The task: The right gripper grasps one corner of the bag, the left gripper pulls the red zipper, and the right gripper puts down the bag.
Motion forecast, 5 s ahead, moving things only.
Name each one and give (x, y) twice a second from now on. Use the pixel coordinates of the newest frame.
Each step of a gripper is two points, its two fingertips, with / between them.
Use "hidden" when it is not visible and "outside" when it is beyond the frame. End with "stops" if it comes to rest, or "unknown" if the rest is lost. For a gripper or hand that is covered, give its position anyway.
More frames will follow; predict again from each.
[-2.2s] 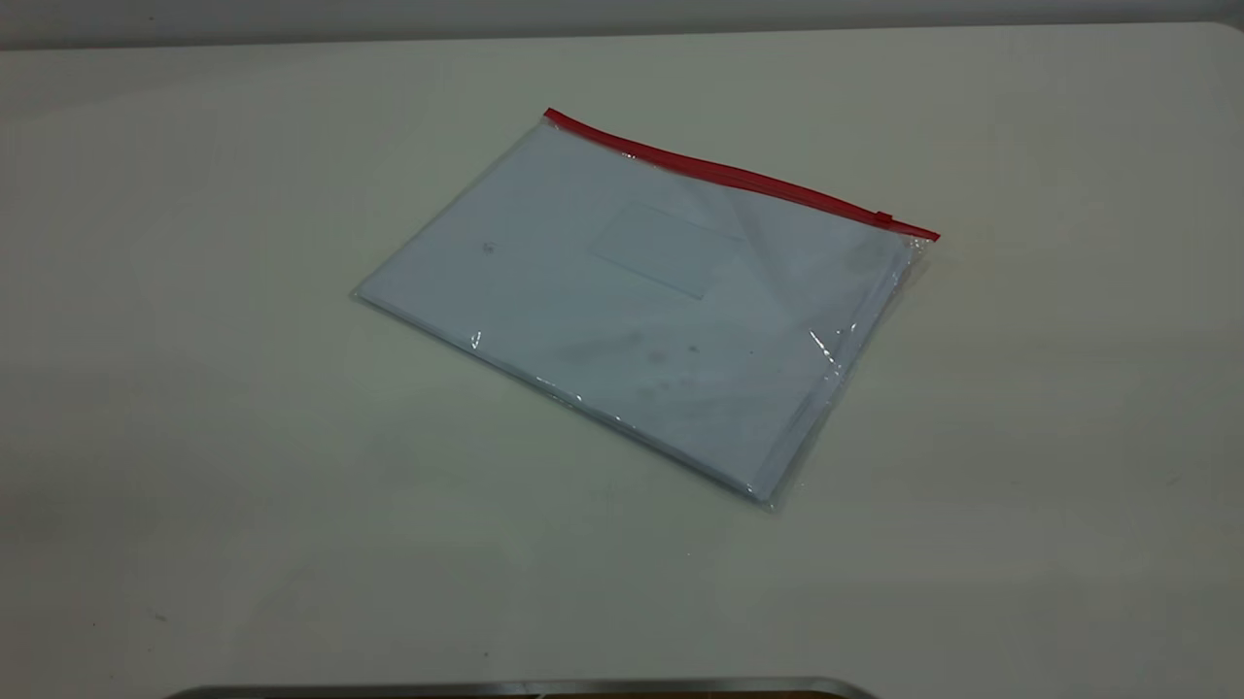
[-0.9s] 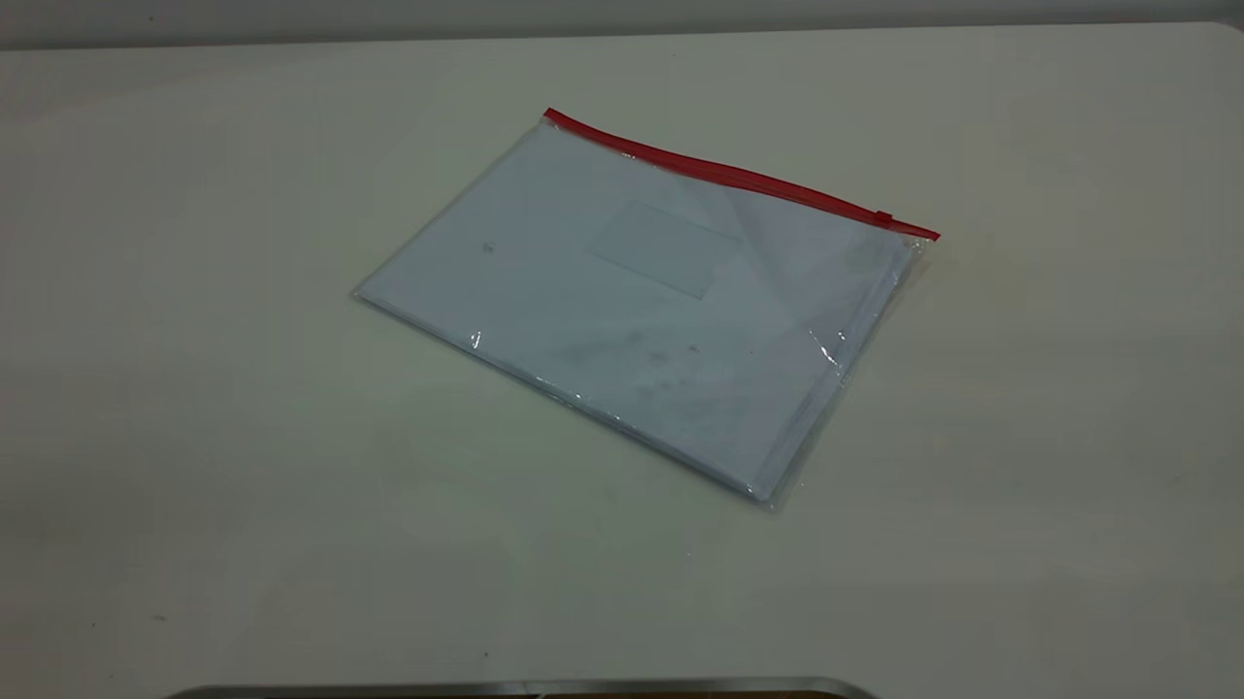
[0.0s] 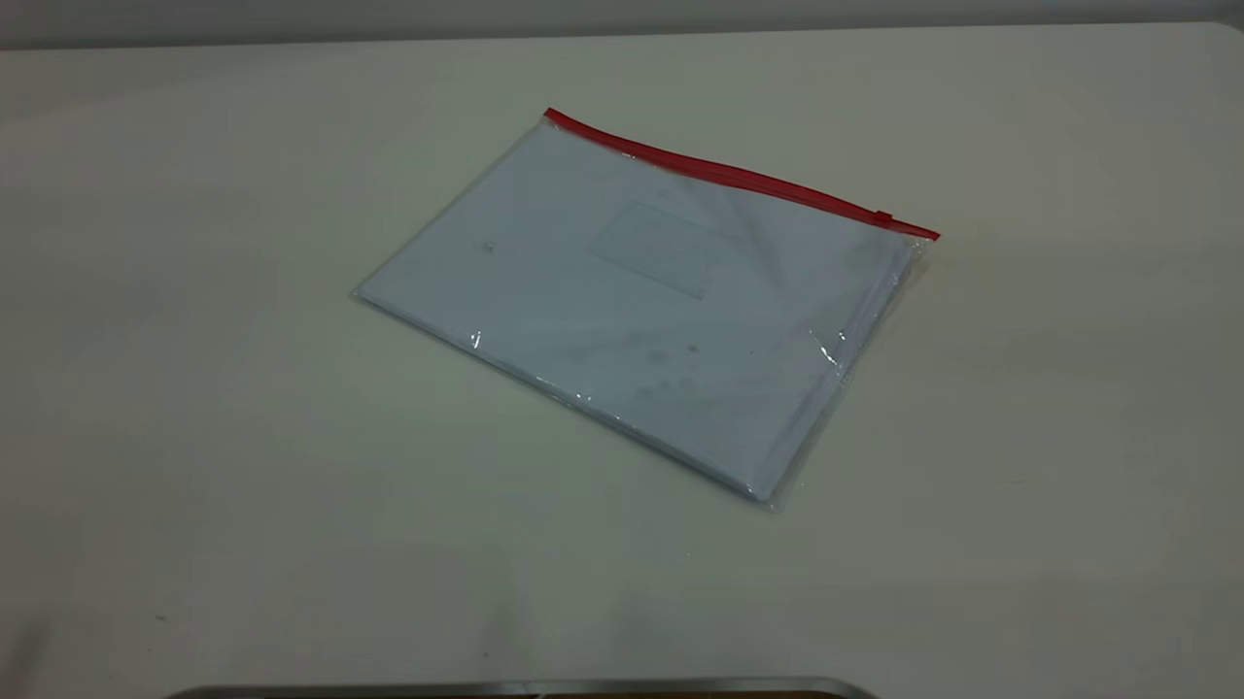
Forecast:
clear plastic document bag with red zipper: (647, 297) (647, 297) (647, 297) (647, 297) (647, 297) (647, 297) (647, 296) (646, 291) (638, 278) (616, 259) (582, 232)
robot's right gripper: outside outside (1140, 132)/(1215, 158) (946, 197)/(1000, 233) (887, 252)/(938, 287) (869, 256)/(916, 281) (841, 261)/(879, 289) (812, 256)/(836, 272) (816, 243)/(818, 244) (781, 184)/(783, 184) (750, 106)/(751, 104)

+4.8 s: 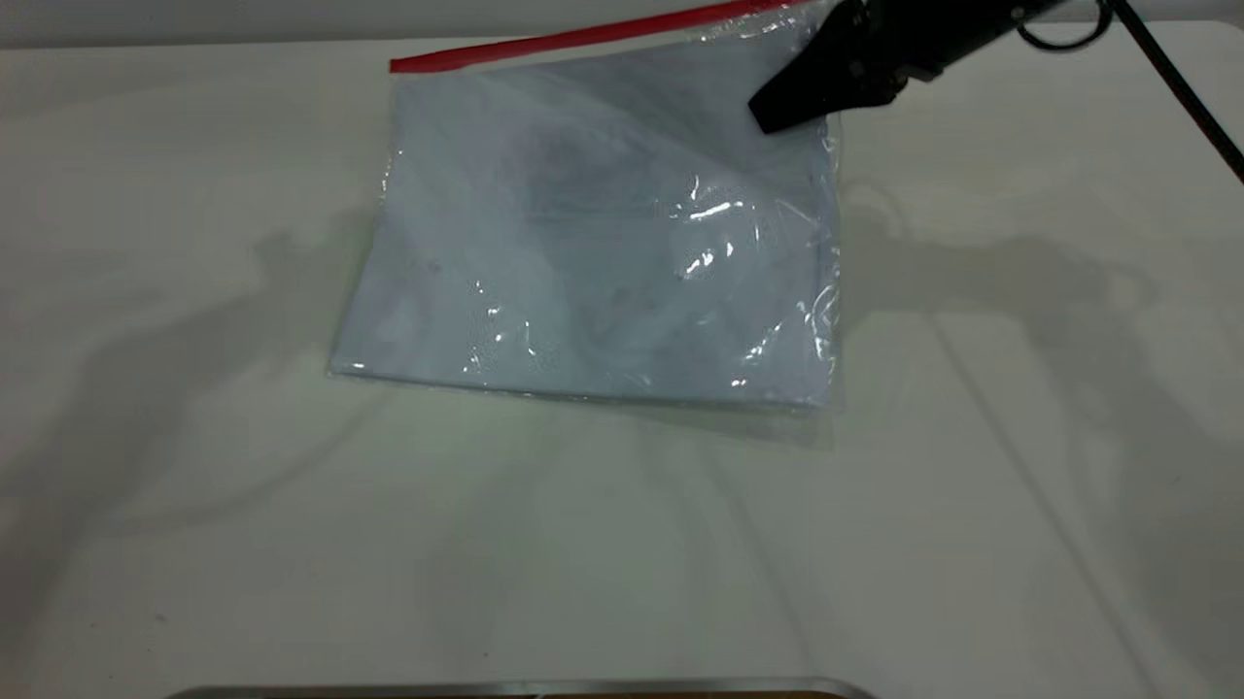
clear plastic document bag with red zipper: (604, 225) (536, 247) (482, 248) (463, 241) (463, 241) (463, 241) (463, 241) (463, 241) (465, 241) (542, 209) (593, 183)
robot's left gripper: outside outside outside/(575, 15) outside/(588, 9) outside/(588, 3) outside outside/(588, 5) outside/(587, 3) outside outside (551, 1)/(551, 8)
robot's right gripper: (761, 116)/(763, 114) (677, 136)/(678, 133) (616, 115)/(617, 112) (598, 97)/(599, 94) (597, 97)/(598, 94) (596, 97)/(597, 94) (596, 97)/(597, 94) (596, 97)/(597, 94) (597, 96)/(598, 93) (669, 37)/(671, 34) outside

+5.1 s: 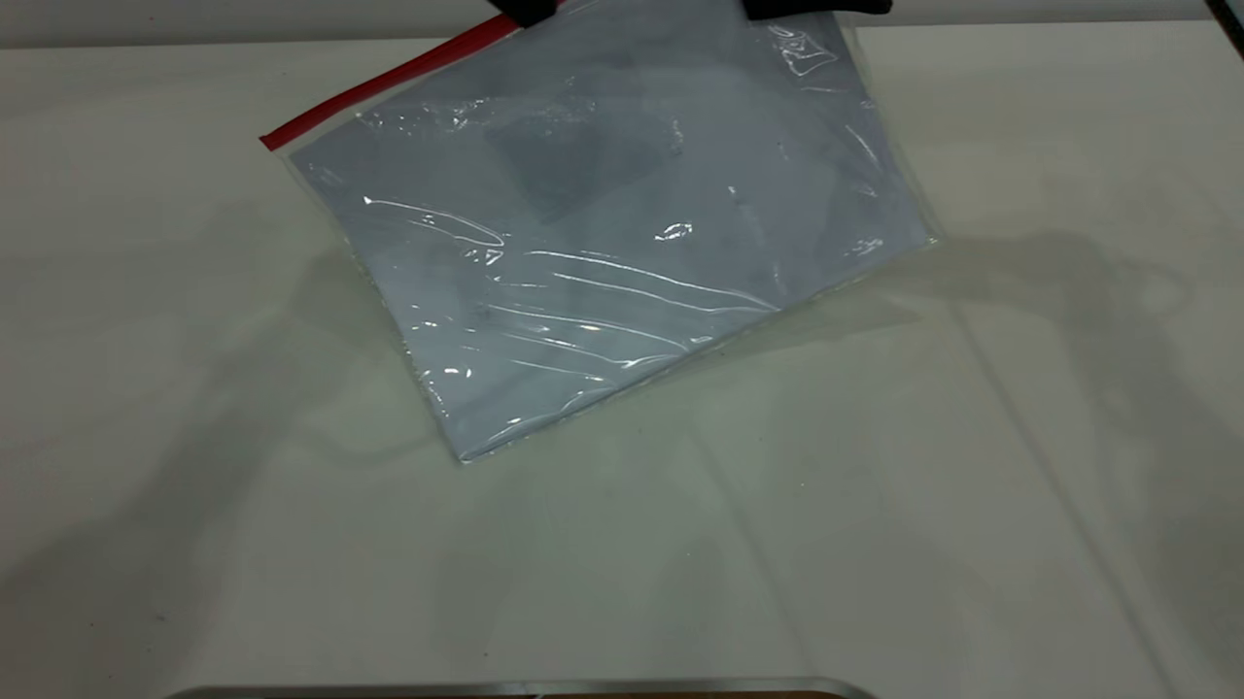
clear plastic document bag with red zipper: (601, 179) (674, 141) (723, 132) (849, 156) (838, 186) (828, 215) (824, 225) stops
robot's left gripper: (538, 7)/(538, 14) (453, 52)/(452, 58) (432, 64)/(431, 70) (441, 53)/(440, 86) outside/(471, 34) outside outside stops

